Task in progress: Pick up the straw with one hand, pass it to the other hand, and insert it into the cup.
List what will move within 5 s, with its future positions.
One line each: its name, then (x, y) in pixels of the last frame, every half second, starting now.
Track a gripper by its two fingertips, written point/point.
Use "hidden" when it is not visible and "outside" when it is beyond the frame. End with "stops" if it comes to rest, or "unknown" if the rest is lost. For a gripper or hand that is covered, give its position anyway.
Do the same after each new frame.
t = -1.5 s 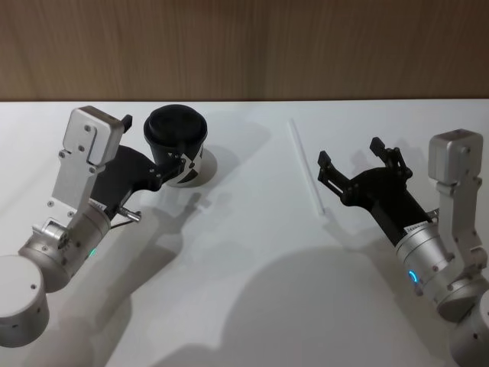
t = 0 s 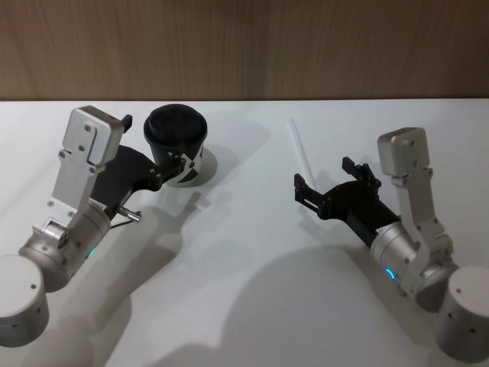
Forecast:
white straw: (306, 166) (306, 166) (306, 166) (306, 166) (306, 166) (306, 166) (305, 166) (298, 164) (296, 137) (291, 86) (272, 42)
robot's right gripper: (298, 178)/(345, 161) (295, 182)/(340, 166) (295, 186)/(339, 169) (298, 187)/(341, 171) (297, 191)/(340, 174) (304, 189)/(335, 178) (314, 189)/(325, 185) (317, 192)/(319, 192) (318, 170)/(320, 169) (317, 126)/(319, 125) (296, 81)/(297, 80)

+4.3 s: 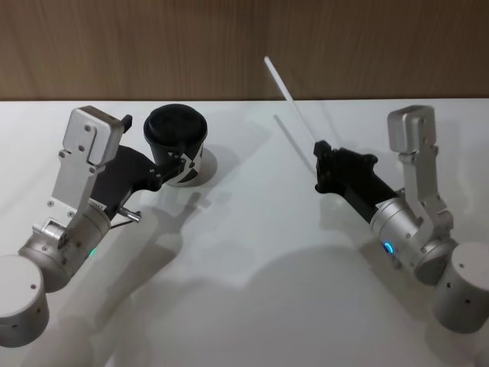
white straw: (296, 108) (283, 54) (254, 26) (253, 28) (252, 30) stops
robot's left gripper: (130, 117)/(181, 144) (130, 117)/(181, 144) (140, 112)/(190, 137) (155, 101)/(203, 121) (159, 81)/(203, 96) (169, 65)/(208, 78) (187, 55)/(221, 56) (212, 47)/(240, 41) (228, 39)/(254, 30) (240, 31)/(266, 21) (253, 20)/(272, 14)
robot's right gripper: (319, 144)/(321, 144) (308, 99)/(309, 98) (278, 65)/(279, 63) (268, 62)/(269, 61) (272, 68)/(274, 67) (276, 72)/(278, 71) stops

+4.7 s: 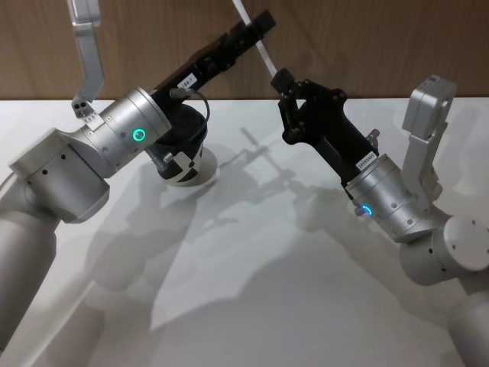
white straw: (254, 32) (253, 32) (253, 32) (245, 34) (234, 37) (224, 39) (188, 33) (152, 28) (155, 39) (160, 47) (166, 49)
robot's left gripper: (245, 26)/(270, 17) (257, 18)/(271, 13) (261, 17)/(263, 17) (258, 16)/(259, 16) (249, 17)/(250, 17) (227, 12)/(229, 12) outside/(192, 1) (155, 2)/(157, 3) (158, 19)/(161, 20) (165, 28)/(168, 29) (173, 30)/(175, 30)
robot's right gripper: (278, 74)/(280, 73) (278, 74)/(280, 73) (278, 74)/(280, 73) (268, 76)/(284, 65) (257, 82)/(294, 59) (254, 86)/(299, 57) stops

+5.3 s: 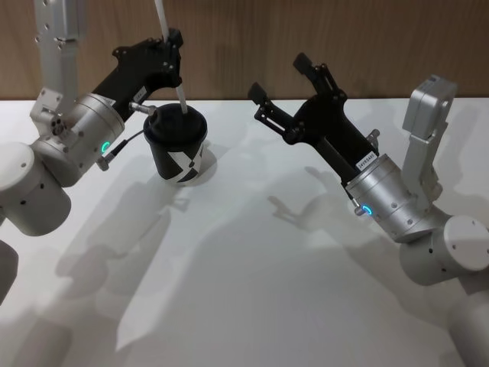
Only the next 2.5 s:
white straw: (169, 50) (171, 54) (176, 60) (184, 66) (196, 96) (196, 96)
robot's left gripper: (175, 33)/(177, 33) (177, 38)/(179, 39) (182, 45)/(184, 46) (185, 55)/(195, 58) (176, 68)/(206, 78) (157, 78)/(204, 94)

